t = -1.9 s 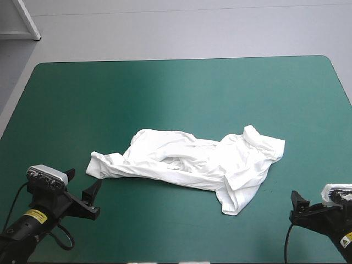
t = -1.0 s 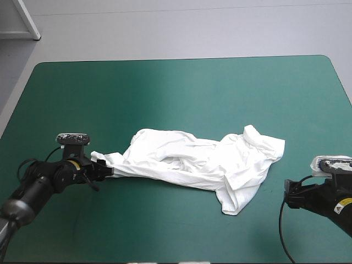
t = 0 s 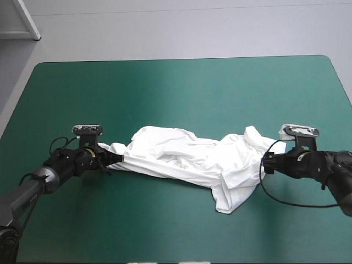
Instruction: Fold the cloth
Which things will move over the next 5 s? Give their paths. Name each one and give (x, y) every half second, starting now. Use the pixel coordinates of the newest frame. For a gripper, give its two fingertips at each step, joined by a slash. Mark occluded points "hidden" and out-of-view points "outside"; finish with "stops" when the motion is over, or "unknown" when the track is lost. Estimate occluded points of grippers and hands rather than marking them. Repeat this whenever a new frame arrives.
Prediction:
white T-shirt: (203, 161) (203, 159) (204, 146) (197, 117) (187, 131) (192, 145) (191, 143) (194, 141) (196, 140) stops
left gripper: (103, 156)/(107, 157) (102, 155)/(106, 156) (92, 136)/(96, 137) (42, 93)/(47, 95) outside (80, 116)/(84, 117) (112, 107)/(116, 108) (111, 103)/(128, 105) (93, 109)/(114, 112) (79, 112)/(100, 115) (104, 103)/(122, 104)
right gripper: (266, 154)/(288, 157) (268, 145)/(272, 145) (273, 115)/(278, 116) (310, 87)/(315, 86) (324, 88)/(330, 87) (286, 96)/(290, 95) (265, 93)/(269, 93) (253, 94)/(271, 95) (262, 114)/(284, 115) (273, 138)/(295, 140) (251, 165)/(273, 163)

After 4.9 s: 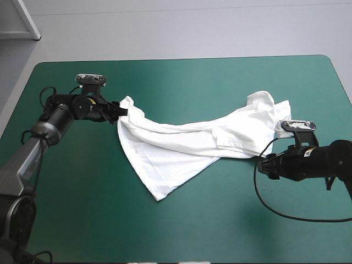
white T-shirt: (198, 140) (199, 138) (199, 138) (199, 138) (199, 136) (190, 111) (177, 84) (177, 97) (176, 111) (177, 121) (178, 129)
left gripper: (99, 103)/(119, 104) (117, 103)/(131, 103) (121, 103)/(130, 104) (124, 103)/(128, 104) (122, 98)/(126, 100) (102, 61)/(106, 62) (74, 16)/(80, 18) (75, 23)/(81, 25) (77, 29)/(82, 31) (81, 42)/(90, 44) (88, 59)/(103, 61)
right gripper: (266, 157)/(288, 158) (212, 185)/(231, 173) (181, 187)/(193, 180) (151, 189)/(155, 186) (154, 179)/(157, 176) (186, 125)/(191, 122) (227, 50)/(234, 47) (228, 35)/(235, 32) (230, 19)/(236, 17) (226, 19)/(235, 17) (219, 30)/(234, 28)

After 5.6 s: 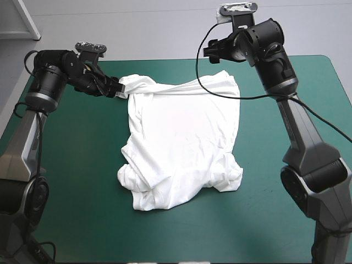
white T-shirt: (180, 138) (180, 138) (180, 138) (180, 138) (180, 138) (180, 137) (178, 126) (177, 100) (178, 113) (179, 125) (183, 135)
left gripper: (97, 79)/(118, 81) (103, 126)/(123, 128) (111, 166)/(128, 168) (124, 174)/(134, 174) (129, 174)/(133, 175) (128, 170)/(132, 171) (117, 133)/(121, 135) (90, 68)/(96, 71) (91, 61)/(97, 63) (92, 53)/(98, 55) (113, 64)/(117, 65)
right gripper: (210, 43)/(232, 41) (232, 110)/(255, 107) (249, 166)/(271, 163) (235, 170)/(256, 168) (223, 171)/(239, 169) (227, 168)/(230, 167) (237, 134)/(241, 133) (263, 75)/(269, 73) (260, 56)/(266, 55) (257, 38)/(264, 36) (240, 46)/(244, 45)

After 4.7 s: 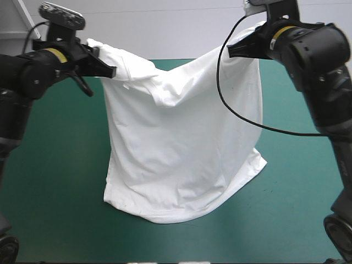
white T-shirt: (180, 131) (185, 138) (184, 139) (184, 139) (184, 139) (184, 139) (184, 139) (184, 139) (184, 139) (183, 128) (180, 104)
left gripper: (92, 50)/(98, 52) (126, 73)/(131, 74) (120, 75)/(137, 76) (98, 76)/(119, 77) (89, 118)/(111, 120) (97, 175)/(117, 175) (113, 180)/(127, 181) (121, 183)/(125, 184) (121, 185)/(125, 186) (106, 156)/(110, 157) (71, 89)/(77, 90)
right gripper: (256, 30)/(262, 28) (228, 58)/(232, 57) (219, 67)/(239, 65) (243, 58)/(265, 56) (259, 96)/(282, 93) (269, 143)/(291, 141) (262, 152)/(282, 150) (255, 148)/(273, 147) (258, 145)/(268, 147) (270, 120)/(274, 120) (293, 62)/(298, 61)

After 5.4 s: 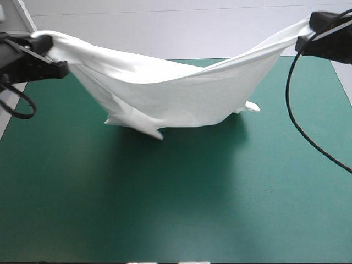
white T-shirt: (177, 85) (164, 99) (172, 101) (170, 42) (178, 93) (184, 102) (183, 140) (182, 161) (181, 165) stops
left gripper: (45, 38)/(52, 41) outside outside outside (125, 66)/(129, 68) (129, 104)/(132, 105) (102, 184)/(106, 185) (88, 232)/(92, 233) (79, 238)/(98, 241) (78, 187)/(103, 189) (92, 139)/(113, 140)
right gripper: (310, 19)/(315, 16) outside outside outside (245, 65)/(249, 67) (267, 127)/(271, 128) (277, 194)/(281, 196) (280, 232)/(285, 233) (270, 234)/(291, 238) (270, 195)/(294, 200) (270, 173)/(293, 177)

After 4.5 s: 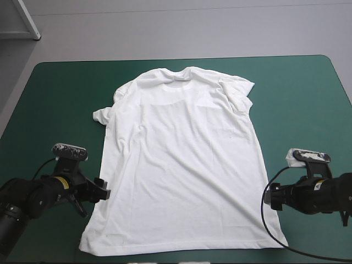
white T-shirt: (181, 165) (181, 165) (181, 165) (181, 165) (181, 165) (181, 161) (175, 140) (170, 118) (175, 75) (183, 80) (177, 63)
left gripper: (78, 183)/(103, 185) (93, 136)/(114, 136) (103, 126)/(115, 126) (112, 118)/(116, 118) (113, 118)/(117, 119) (110, 114)/(113, 114) (89, 87)/(93, 88) (69, 60)/(73, 61) (45, 27)/(50, 28) (70, 21)/(75, 23) (81, 17)/(86, 19)
right gripper: (270, 193)/(294, 197) (270, 172)/(293, 176) (270, 165)/(293, 169) (268, 153)/(290, 157) (249, 117)/(264, 120) (244, 109)/(251, 110) (251, 84)/(257, 84) (259, 59)/(264, 58) (277, 17)/(282, 16) (258, 3)/(263, 3) (253, 5)/(258, 4)

